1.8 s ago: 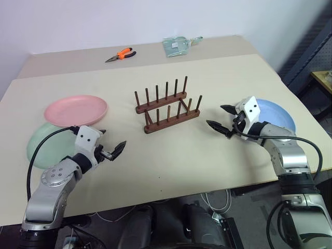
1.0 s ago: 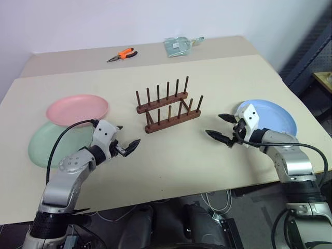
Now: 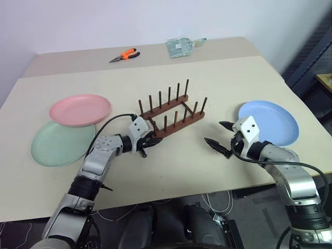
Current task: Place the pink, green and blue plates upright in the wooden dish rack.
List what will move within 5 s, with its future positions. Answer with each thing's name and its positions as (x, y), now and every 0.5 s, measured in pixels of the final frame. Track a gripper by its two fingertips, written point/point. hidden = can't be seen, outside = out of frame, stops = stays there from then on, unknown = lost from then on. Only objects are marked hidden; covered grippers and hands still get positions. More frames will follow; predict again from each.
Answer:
wooden dish rack: (173, 113) (178, 128) (180, 127) (177, 117) (174, 109) stops
pink plate: (77, 110) (77, 110) (77, 110) (77, 110) (77, 110) (77, 110) (76, 111) (83, 86) (136, 52) (166, 51) (185, 48)
left gripper: (154, 131)/(163, 139) (155, 138)/(161, 159) (156, 150)/(159, 157) (154, 140)/(156, 142) (132, 125)/(144, 130) (78, 108)/(87, 123) (60, 111)/(62, 122) (67, 98)/(69, 101) (109, 63)/(111, 66) (141, 53)/(145, 53) (92, 48)/(114, 44)
right gripper: (204, 137)/(218, 122) (215, 140)/(231, 125) (204, 141)/(211, 135) (199, 131)/(201, 129) (190, 130)/(200, 119) (184, 135)/(197, 117) (180, 136)/(193, 118) (180, 129)/(192, 107) (169, 106)/(179, 79) (165, 88)/(167, 77) (179, 77)/(183, 74)

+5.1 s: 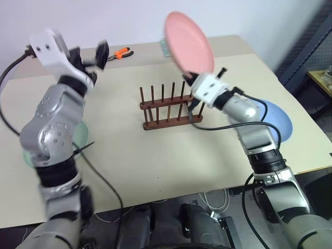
pink plate: (190, 46) (204, 56) (201, 79) (200, 87) stops
green plate: (59, 143) (59, 143) (59, 143) (59, 143) (59, 143) (60, 141) (75, 128) (117, 88) (147, 67) (152, 65) (164, 50)
left gripper: (79, 47)/(106, 41) (148, 104)/(165, 118) (150, 109)/(167, 126) (146, 113)/(164, 128) (82, 115)/(99, 122) (37, 148)/(34, 161) (49, 139)/(51, 142) (86, 85)/(88, 88) (112, 55)/(115, 56) (99, 57)/(111, 56) (70, 80)/(86, 82)
right gripper: (183, 75)/(187, 72) (201, 65)/(205, 65) (199, 79)/(203, 79) (208, 68)/(227, 58) (174, 106)/(184, 72) (152, 129)/(159, 101) (153, 128)/(160, 100) (152, 115)/(158, 86) (151, 107)/(154, 87) (153, 98)/(154, 94) (160, 79)/(167, 76)

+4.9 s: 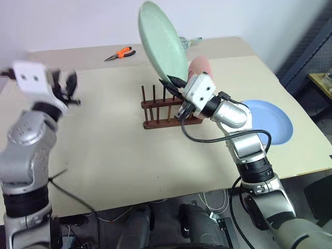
green plate: (163, 48) (169, 61) (173, 81) (175, 89) stops
blue plate: (264, 121) (264, 121) (264, 121) (264, 121) (264, 121) (254, 106) (226, 68) (198, 29) (158, 41) (138, 66) (150, 82)
left gripper: (58, 70)/(75, 72) (119, 121)/(130, 126) (123, 122)/(133, 127) (131, 123)/(141, 129) (142, 124)/(151, 131) (142, 124)/(150, 130) (126, 120)/(135, 126) (110, 116)/(120, 122) (106, 118)/(116, 123) (103, 121)/(114, 126) (103, 121)/(113, 126)
right gripper: (159, 79)/(167, 75) (163, 78)/(170, 77) (161, 85)/(179, 79) (181, 99)/(202, 89) (215, 118)/(233, 105) (227, 112)/(243, 101) (210, 69)/(222, 63) (193, 26)/(201, 26) (151, 34)/(157, 35) (129, 53)/(134, 53) (143, 63)/(148, 63)

